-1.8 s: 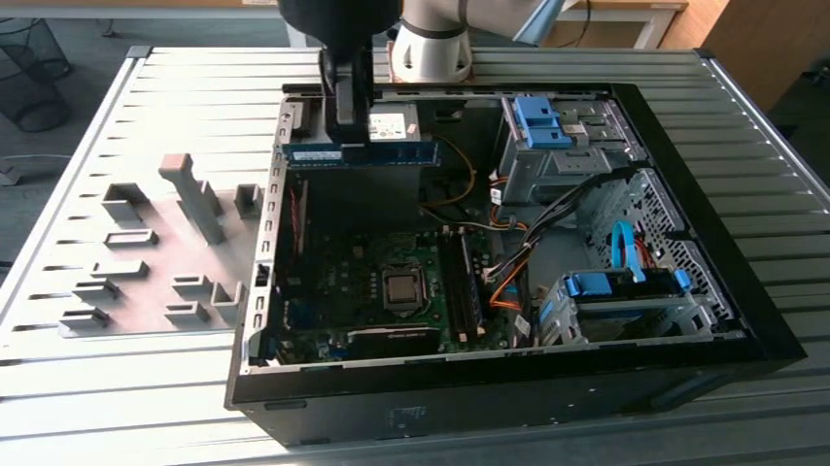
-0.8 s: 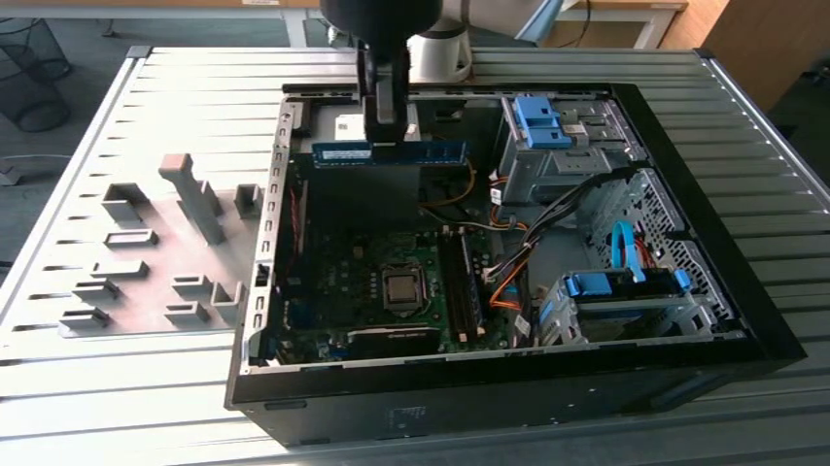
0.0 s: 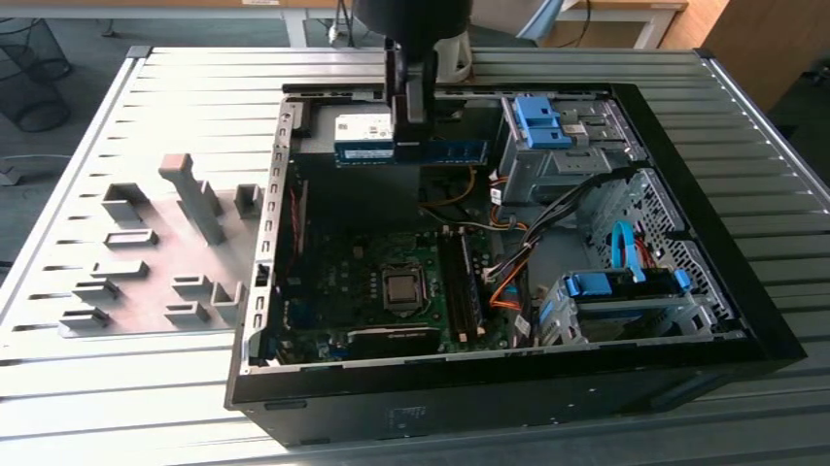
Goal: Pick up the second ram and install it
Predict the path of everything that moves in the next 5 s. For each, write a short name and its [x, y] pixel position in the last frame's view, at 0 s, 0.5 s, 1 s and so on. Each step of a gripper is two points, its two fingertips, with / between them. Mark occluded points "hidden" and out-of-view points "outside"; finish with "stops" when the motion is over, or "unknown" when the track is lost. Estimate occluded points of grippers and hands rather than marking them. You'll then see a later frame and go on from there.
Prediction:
blue RAM stick: [411, 153] [423, 153] [439, 153] [456, 152] [473, 151] stops
gripper: [406, 166]/[406, 169] [419, 165]/[419, 168] [433, 165]/[433, 168] [450, 164]/[451, 167] [466, 164]/[467, 167] stops

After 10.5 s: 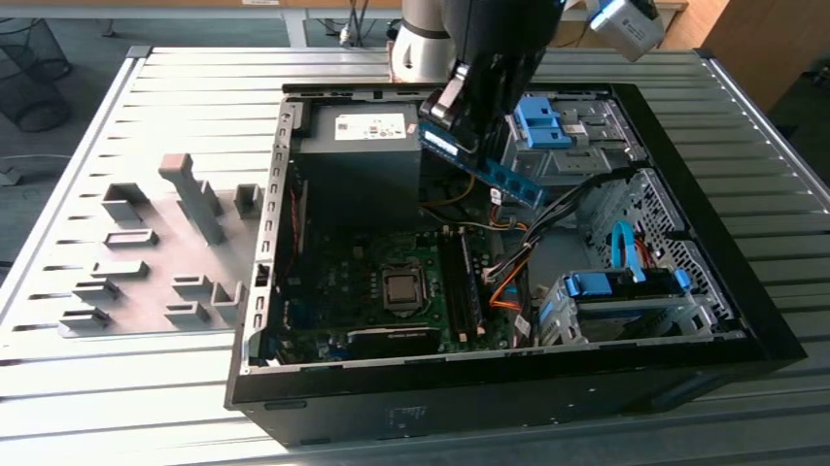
blue RAM stick: [481, 167] [481, 169] [480, 172] [480, 174] [480, 174] [480, 174] [480, 175] [479, 179] [478, 185] [476, 190] [475, 194]
gripper: [471, 173]/[468, 175] [471, 174]/[468, 176] [471, 174]/[468, 176] [472, 175]/[468, 176] [472, 175]/[468, 176] [472, 175]/[468, 176] [472, 175]/[468, 176] [471, 178]/[468, 180] [471, 183]/[467, 184] [470, 187]/[466, 189] [469, 192]/[465, 192]

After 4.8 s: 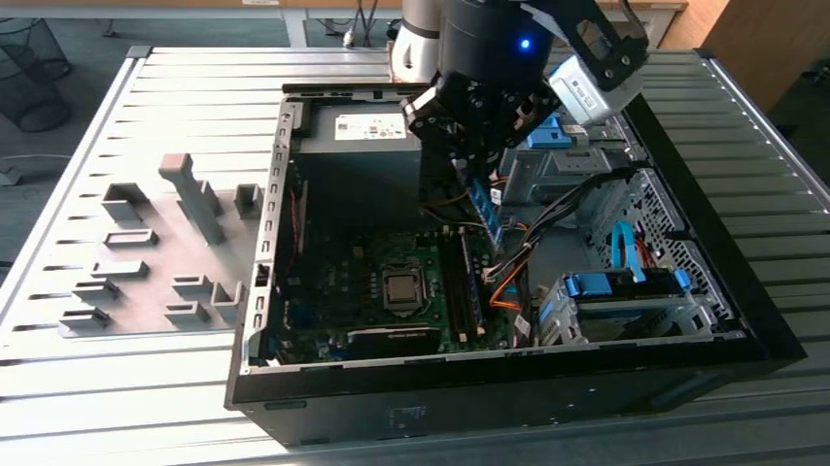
blue RAM stick: [476, 193] [475, 195] [475, 195] [475, 195] [473, 200] [472, 205] [473, 211] [472, 217] [471, 223] [469, 229] [469, 235]
gripper: [469, 191]/[465, 192] [469, 192]/[465, 192] [469, 192]/[465, 192] [469, 192]/[465, 192] [469, 194]/[465, 194] [468, 199]/[465, 200] [472, 205]/[468, 205] [471, 211]/[468, 211] [470, 216]/[466, 217] [469, 222]/[465, 222] [468, 228]/[464, 228]

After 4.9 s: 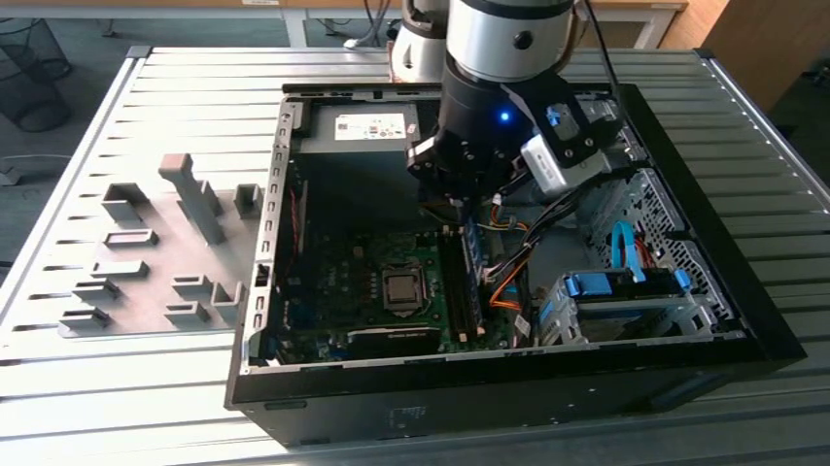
blue RAM stick: [469, 234] [468, 240] [466, 244] [466, 247] [466, 252] [466, 258] [466, 260] [465, 263] [464, 265] stops
gripper: [468, 227]/[464, 227] [467, 232]/[463, 232] [465, 235]/[461, 235] [462, 238]/[459, 238] [463, 243]/[460, 243] [463, 248]/[459, 248] [462, 253]/[459, 253] [462, 253]/[459, 253] [461, 258]/[458, 258] stops

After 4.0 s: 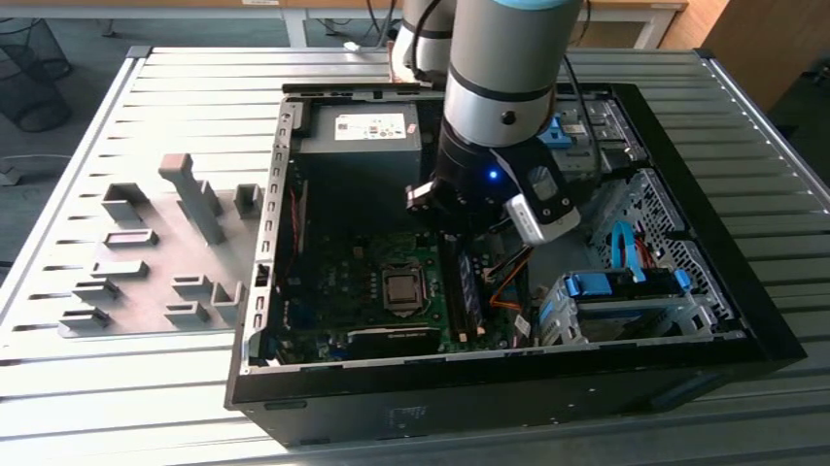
blue RAM stick: [464, 265] [463, 268] [462, 270] [462, 273] [461, 275] [460, 277] stops
gripper: [461, 258]/[458, 258] [460, 261]/[457, 261] [460, 262]/[457, 262] [459, 263]/[455, 263] [457, 268]/[454, 268] [455, 273]/[452, 273] stops

